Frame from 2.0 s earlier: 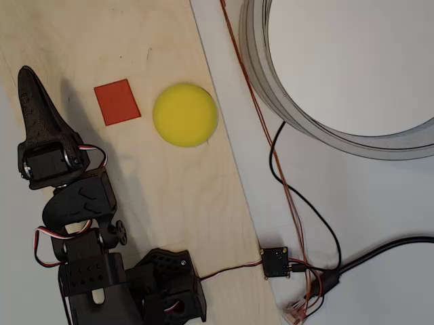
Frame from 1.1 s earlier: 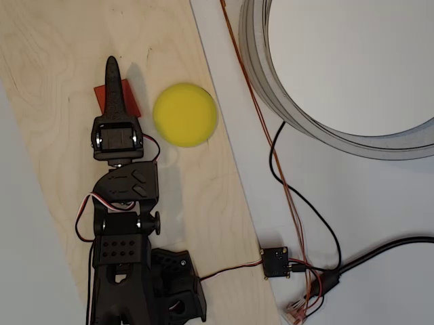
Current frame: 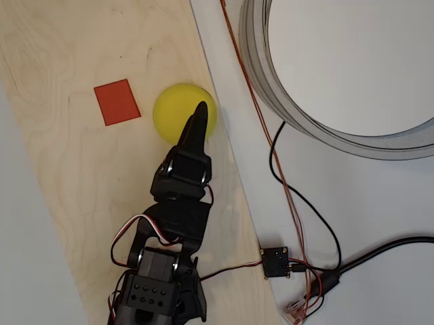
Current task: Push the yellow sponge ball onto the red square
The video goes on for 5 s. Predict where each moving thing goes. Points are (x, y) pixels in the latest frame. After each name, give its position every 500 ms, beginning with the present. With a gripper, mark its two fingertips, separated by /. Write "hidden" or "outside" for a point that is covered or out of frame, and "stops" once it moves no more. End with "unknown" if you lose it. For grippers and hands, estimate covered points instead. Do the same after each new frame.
yellow sponge ball: (185, 115) (185, 115) (185, 115) (185, 115) (185, 114) (175, 111) (169, 109) (186, 111) (190, 112) stops
gripper: (199, 112)/(206, 104) (201, 119)/(208, 110) (204, 110)/(213, 100) (202, 99)/(213, 88) (184, 94)/(196, 82) (170, 93)/(183, 82) (137, 85)/(149, 72) (132, 64)/(144, 50) (196, 75)/(207, 61) (206, 93)/(217, 81) (210, 101)/(219, 89)

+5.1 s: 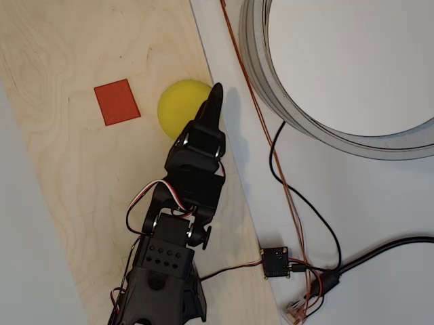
yellow sponge ball: (190, 112) (190, 112) (183, 108) (178, 110) (183, 117) (183, 117) (182, 117) (182, 116) (173, 112) (171, 114) (181, 119)
gripper: (211, 98)/(220, 87) (211, 93)/(221, 82) (200, 84)/(212, 74) (152, 76)/(165, 66) (132, 75)/(145, 64) (174, 66)/(183, 55) (192, 92)/(200, 82) (188, 107)/(200, 97) (164, 102)/(178, 93) (136, 96)/(150, 86) (124, 88)/(137, 77)

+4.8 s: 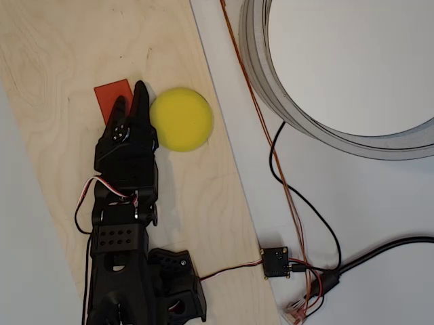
yellow sponge ball: (181, 119) (181, 119) (181, 119) (181, 119) (181, 118) (172, 112) (151, 106) (146, 100) (150, 97) (159, 97) (159, 97)
gripper: (122, 94)/(136, 84) (154, 82)/(165, 72) (200, 101)/(209, 91) (205, 106)/(213, 97) (208, 101)/(217, 93) (183, 95)/(198, 88) (156, 89)/(171, 81) (133, 84)/(151, 76) (121, 82)/(138, 74) (118, 82)/(132, 73) (163, 81)/(174, 74)

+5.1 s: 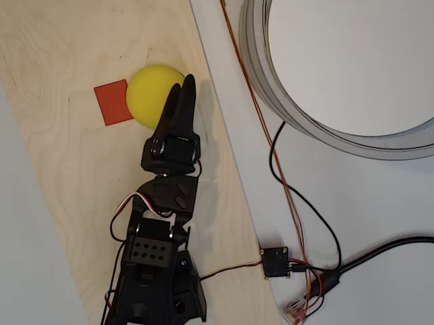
yellow sponge ball: (159, 97) (159, 97) (155, 97) (149, 95) (143, 92) (139, 90) (140, 91) (140, 89) (135, 90) (108, 96) (104, 98)
gripper: (175, 81)/(186, 74) (193, 81)/(206, 73) (183, 82)/(199, 75) (170, 78)/(186, 71) (153, 76)/(171, 69) (143, 71)/(161, 64) (145, 75)/(162, 67) (146, 71)/(164, 66) (141, 71)/(160, 66) (108, 76)/(126, 68) (106, 77)/(123, 69)

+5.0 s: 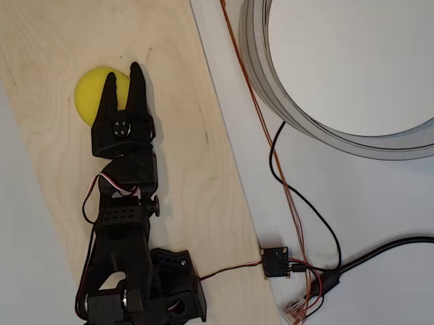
gripper: (106, 77)/(123, 69) (116, 77)/(130, 68) (113, 81)/(126, 73) (97, 91)/(109, 79) (85, 78)/(96, 63) (77, 62)/(87, 47) (76, 63)/(87, 47) (82, 73)/(95, 57) (83, 81)/(96, 66) (84, 84)/(96, 69) (90, 55)/(103, 31)

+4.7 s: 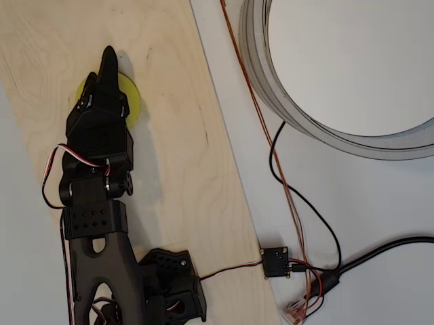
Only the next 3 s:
gripper: (91, 72)/(104, 53) (84, 45)/(88, 20) (71, 45)/(64, 38) (60, 54)/(47, 48) (58, 57)/(57, 56) (56, 59)/(33, 52) (61, 61)/(60, 61)

